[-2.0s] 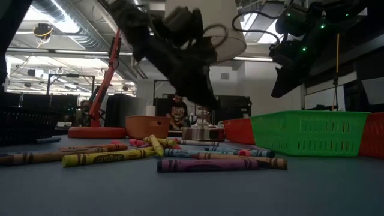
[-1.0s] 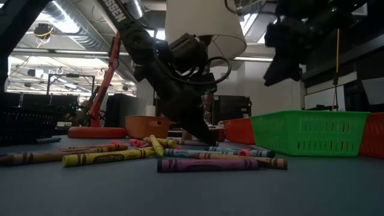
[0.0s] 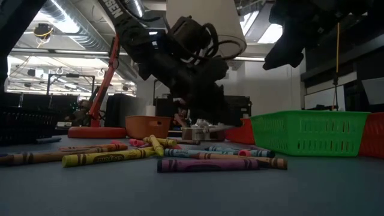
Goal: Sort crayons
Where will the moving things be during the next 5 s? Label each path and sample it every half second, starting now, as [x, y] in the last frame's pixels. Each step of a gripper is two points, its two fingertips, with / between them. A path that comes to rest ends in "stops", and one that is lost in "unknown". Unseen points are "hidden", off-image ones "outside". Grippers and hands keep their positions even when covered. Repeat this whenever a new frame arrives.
gray crayon: [215, 128] [221, 90] [228, 51] [235, 12] [232, 15] [231, 18] [232, 22] [258, 52] [273, 77] hidden hidden
robot's left gripper: [239, 123]/[239, 123] [244, 69]/[244, 69] [250, 11]/[250, 11] outside outside outside [249, 4]/outside [246, 19]/[249, 11] [237, 52]/[240, 47] [213, 91]/[216, 88] [162, 122]/[163, 119]
robot's right gripper: [265, 63]/[264, 69] [265, 63]/[264, 70] [248, 36]/[246, 44] [238, 10]/[236, 18] [235, 7]/[233, 13] [228, 19]/[228, 20] [229, 22]/[228, 23] [253, 64]/[253, 64] [269, 90]/[270, 90] [286, 101]/[287, 100] [298, 116]/[299, 115]

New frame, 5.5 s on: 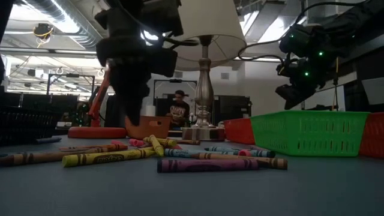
orange crayon: [94, 148] [94, 148] [94, 148] [94, 148] [94, 148] [92, 148] [92, 148] [131, 119] [131, 119] [164, 100] [196, 80]
robot's left gripper: [136, 126]/[135, 123] [107, 127]/[106, 123] [99, 129]/[101, 127] [103, 151]/[107, 152] [104, 157]/[108, 159] [107, 158]/[108, 159] [109, 152]/[109, 152] [134, 121]/[134, 121] [140, 121]/[140, 121] [162, 113]/[162, 113] [209, 82]/[209, 82]
robot's right gripper: [287, 109]/[288, 109] [286, 110]/[287, 109] [284, 110]/[289, 108] [280, 112]/[285, 111] [273, 113]/[276, 114] [272, 113]/[276, 114] [271, 112]/[274, 114] [274, 111]/[275, 114] [292, 112]/[293, 115] stops

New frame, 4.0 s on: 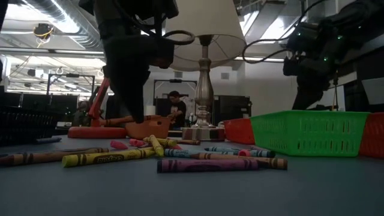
orange crayon: [131, 119] [164, 100] [196, 80] [221, 63] [230, 51] [230, 51] [230, 51] [230, 51] [230, 51] [231, 51] [235, 46]
robot's left gripper: [140, 121]/[140, 121] [162, 113]/[162, 113] [209, 82]/[209, 82] [231, 55]/[231, 55] [237, 44]/[237, 44] [237, 45]/[237, 44] [237, 45]/[237, 44] [237, 45]/[237, 44] [237, 45]/[237, 44] [237, 45]/[237, 45] [240, 40]/[240, 39]
robot's right gripper: [292, 112]/[293, 115] [291, 109]/[293, 112] [291, 109]/[293, 112] [291, 109]/[293, 112] [291, 108]/[293, 111] [291, 108]/[293, 112] [291, 108]/[293, 111] [292, 110]/[294, 113] [292, 100]/[292, 106] [283, 82]/[281, 91] [284, 70]/[280, 79]

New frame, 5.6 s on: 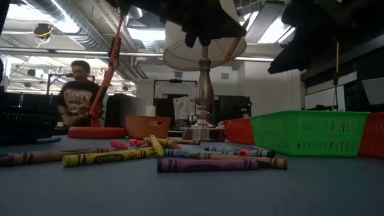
orange crayon: [238, 40] [241, 31] [242, 28] [243, 25] [244, 23] [244, 23] [248, 23] [261, 29] [282, 39] [304, 66] [315, 93]
robot's left gripper: [243, 32]/[243, 32] [246, 22]/[247, 22] [248, 18]/[248, 18] [250, 11]/[250, 11] [250, 9]/[250, 9] [249, 11]/[251, 9] [246, 13]/[251, 5] [226, 5]/outside [222, 19]/[227, 12] [218, 28]/[222, 21] [220, 16]/[224, 7]
robot's right gripper: [270, 68]/[269, 73] [255, 50]/[252, 58] [246, 28]/[243, 38] [230, 17]/[228, 28] [228, 19]/[227, 23] [228, 20]/[228, 21] [229, 22]/[229, 23] [245, 17]/[244, 18] [274, 22]/[274, 24] [298, 82]/[298, 82] [309, 107]/[310, 107]

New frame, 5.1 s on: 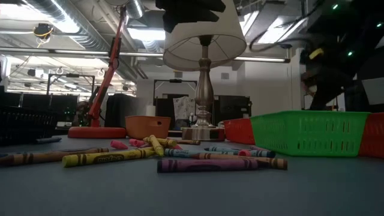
orange crayon: [316, 98] [316, 107] [316, 107] hidden hidden hidden hidden hidden hidden hidden hidden
yellow crayon: [108, 157] [108, 157] [108, 157] [108, 157] [108, 157] [108, 157] [108, 157] [108, 157] [108, 157] [114, 157] [122, 157]
robot's left gripper: [220, 17]/[224, 7] [220, 17]/[223, 8] [220, 17]/[223, 8] [220, 17]/[223, 8] [220, 17]/[223, 8] [207, 37]/[211, 27] [139, 73]/[140, 63] [122, 87]/[121, 78] [117, 158]/[116, 159] [119, 169]/[119, 172] [126, 167]/[126, 168]
robot's right gripper: [310, 112]/[310, 112] [312, 123]/[312, 122] [312, 123]/[313, 123] [312, 123]/[313, 123] [312, 123]/[313, 122] [312, 124]/[314, 123] [314, 125]/[315, 125] [311, 125]/[313, 124] [307, 123]/[308, 123] [289, 111]/[289, 113] [274, 95]/[274, 99]

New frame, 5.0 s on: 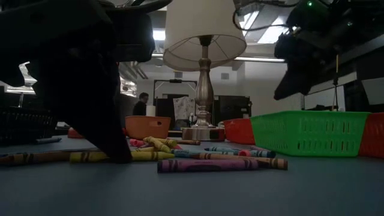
yellow crayon: [122, 157] [145, 118] [202, 41] [237, 6] [239, 1] [239, 1] [245, 1] [281, 13] [341, 67] [352, 95] [356, 108]
robot's left gripper: [126, 167]/[126, 168] [142, 121]/[142, 121] [217, 38]/[218, 37] outside outside outside outside outside [244, 10]/[250, 1] [238, 34]/[244, 29] [227, 75]/[232, 73]
robot's right gripper: [274, 95]/[274, 99] [266, 51]/[262, 58] [279, 17]/[272, 27] outside/[264, 0] outside outside outside outside [333, 74]/[332, 76] [347, 95]/[345, 98] [347, 95]/[345, 98]

